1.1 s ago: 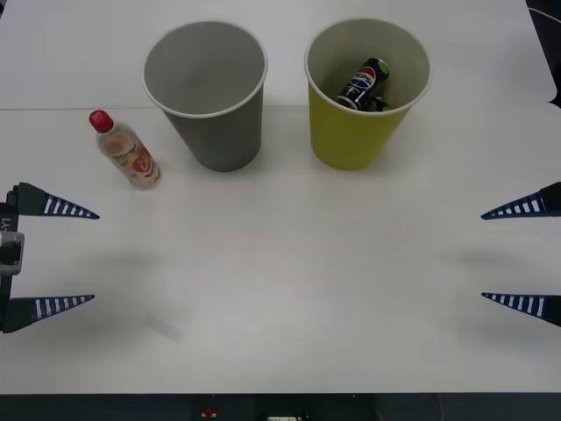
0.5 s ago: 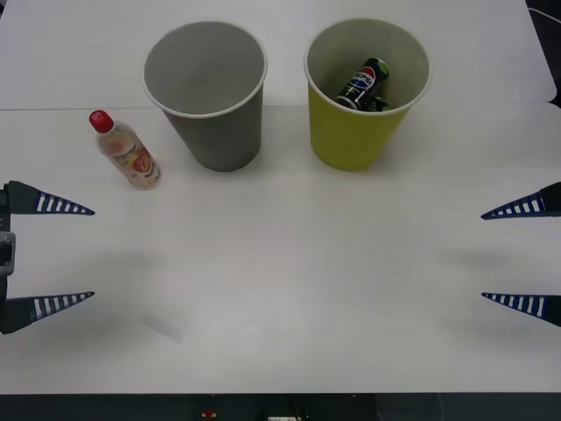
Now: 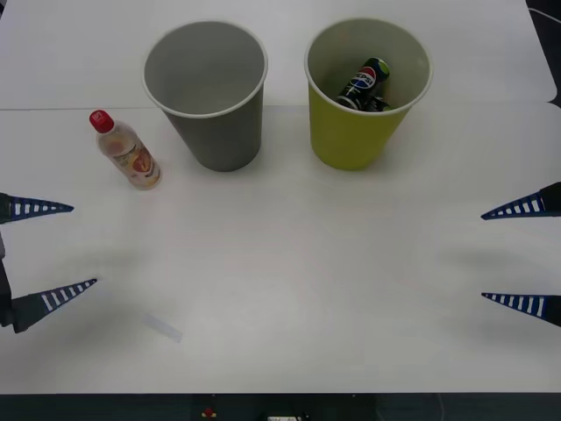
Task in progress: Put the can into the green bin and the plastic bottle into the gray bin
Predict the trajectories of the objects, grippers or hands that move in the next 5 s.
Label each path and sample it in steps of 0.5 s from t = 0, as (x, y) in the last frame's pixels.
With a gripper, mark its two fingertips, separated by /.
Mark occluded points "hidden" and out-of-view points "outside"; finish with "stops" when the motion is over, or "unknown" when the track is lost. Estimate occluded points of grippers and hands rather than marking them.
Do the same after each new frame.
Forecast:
plastic bottle with red cap: (128, 153) (128, 153) (128, 153) (128, 153) (128, 153) (128, 153) (128, 153) (128, 153) (107, 156) (85, 160) (64, 159)
robot's left gripper: (93, 279)/(68, 215) (93, 258)/(47, 218) (95, 253)/(53, 240) (99, 234)/(61, 227) (118, 210)/(79, 201) (132, 185)/(93, 175) (148, 161)/(109, 154) (154, 154)/(116, 148) (142, 150)/(133, 149) (118, 157)/(108, 154) (88, 169)/(79, 165)

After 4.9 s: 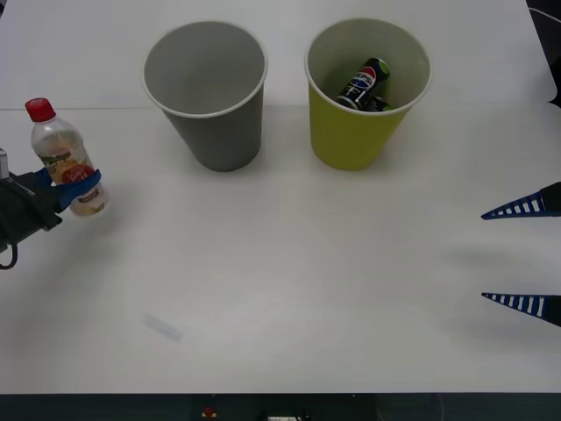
plastic bottle with red cap: (68, 162) (53, 150) (54, 121) (58, 63) (118, 27) (169, 2) (186, 6) (206, 86) (203, 109) stops
robot's left gripper: (92, 169)/(83, 165) (78, 166)/(70, 162) (79, 142)/(71, 139) (80, 93)/(71, 88) (128, 58)/(117, 50) (168, 19)/(157, 12) (186, 23)/(176, 16) (207, 44)/(166, 13) (178, 65)/(142, 30) (127, 124)/(102, 75) (79, 196)/(64, 135)

